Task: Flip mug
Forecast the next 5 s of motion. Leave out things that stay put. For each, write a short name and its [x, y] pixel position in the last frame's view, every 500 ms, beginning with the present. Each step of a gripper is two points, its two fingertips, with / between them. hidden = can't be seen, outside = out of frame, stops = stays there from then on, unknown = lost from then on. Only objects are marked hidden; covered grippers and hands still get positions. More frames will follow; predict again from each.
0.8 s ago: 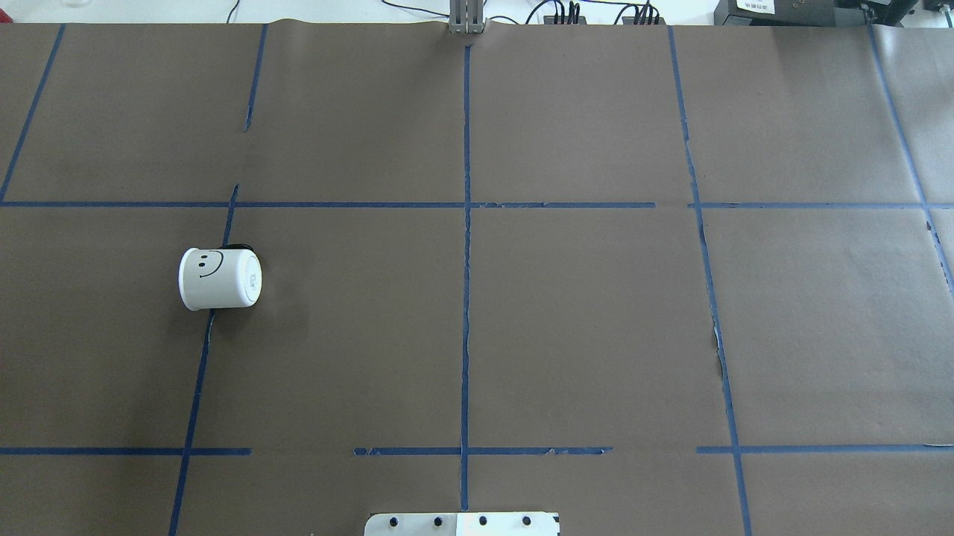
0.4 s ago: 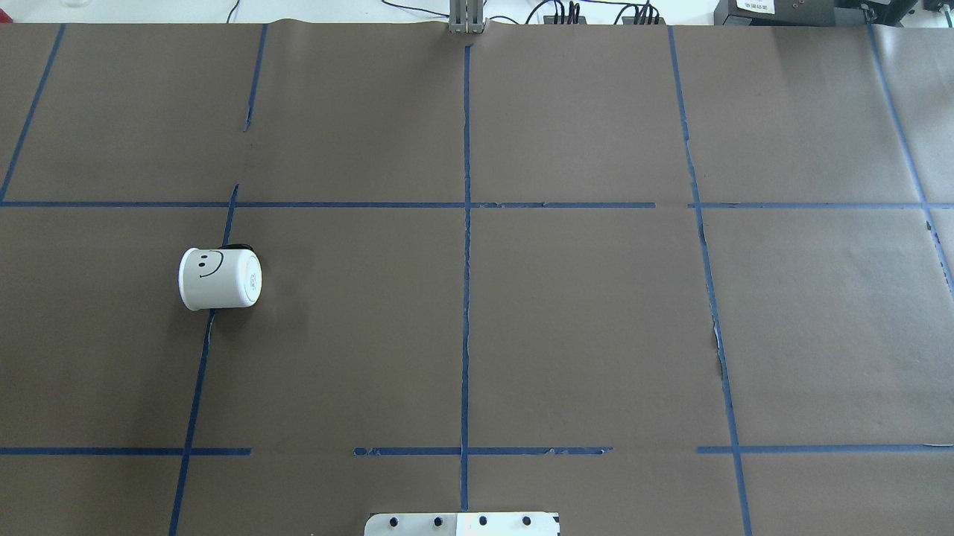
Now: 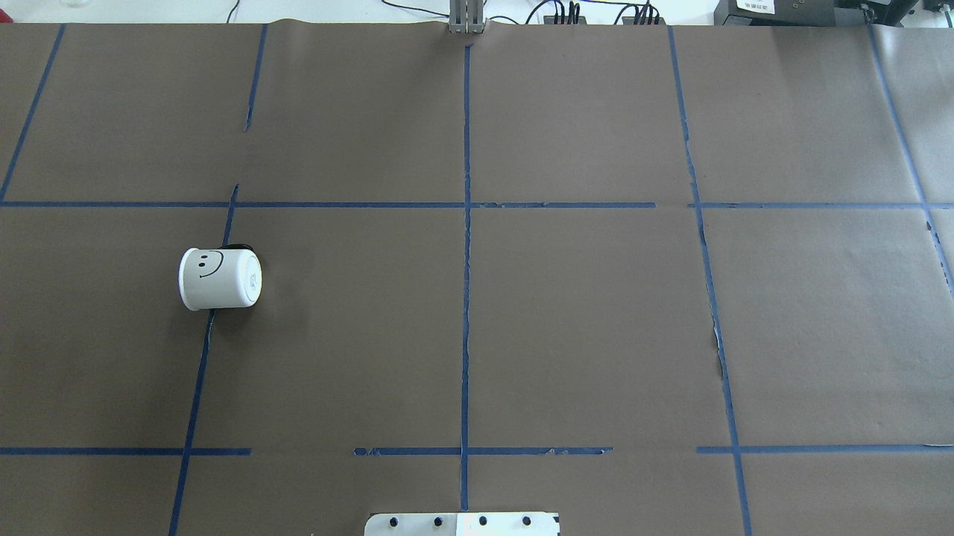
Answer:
white smiley mug with black handle: [221, 278] [221, 278] [221, 278] [221, 278] [221, 278] [221, 278] [221, 278] [230, 285] [276, 245] [337, 220] [411, 230]
robot's left gripper: outside outside [32, 238]/[81, 230] [108, 268]/[138, 251] [137, 263]/[152, 244] [179, 270]/[191, 253] [206, 283]/[215, 269] [240, 286]/[242, 283] [281, 235]/[281, 234] [354, 205]/[356, 203] [440, 217]/[443, 215]

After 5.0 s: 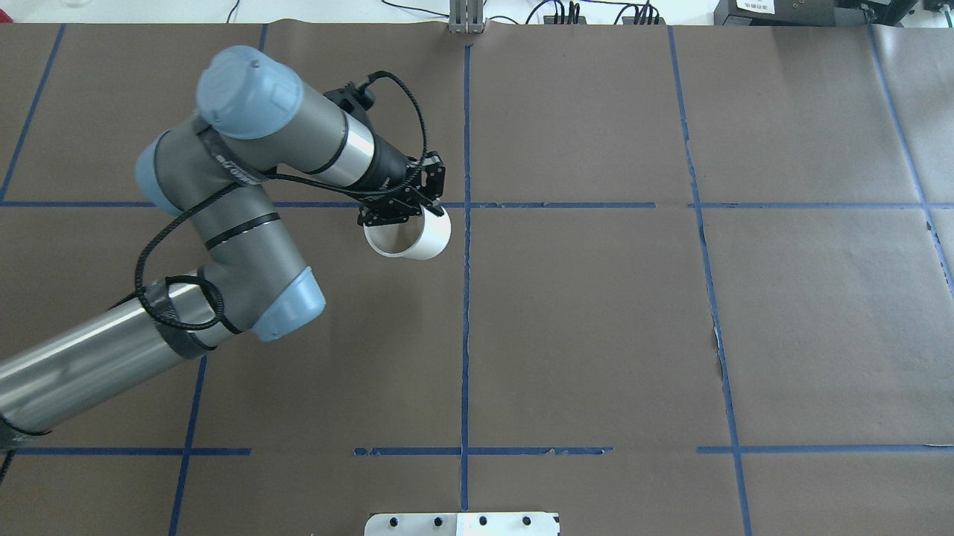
white smiley mug with black handle: [408, 229] [446, 245] [456, 263] [463, 281] [467, 290] stops
robot's left gripper: [434, 214]/[437, 212] [481, 249]/[484, 247] [485, 283]/[488, 281] [468, 283]/[504, 266] [318, 213]/[383, 202] [54, 133]/[117, 153] outside outside stops

